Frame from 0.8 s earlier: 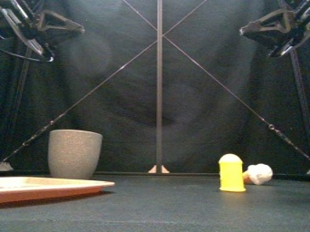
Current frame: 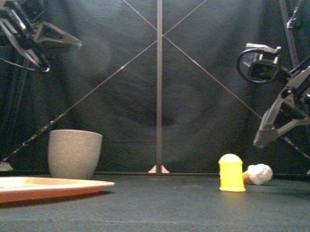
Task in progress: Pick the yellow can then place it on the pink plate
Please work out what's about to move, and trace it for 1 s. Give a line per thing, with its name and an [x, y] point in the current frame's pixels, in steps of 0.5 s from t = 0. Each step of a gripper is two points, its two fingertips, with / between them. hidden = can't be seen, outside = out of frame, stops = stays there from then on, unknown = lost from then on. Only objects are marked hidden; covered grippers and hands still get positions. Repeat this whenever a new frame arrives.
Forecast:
right gripper: [255, 144]/[259, 146] [254, 140]/[247, 154] [247, 171]/[239, 166]

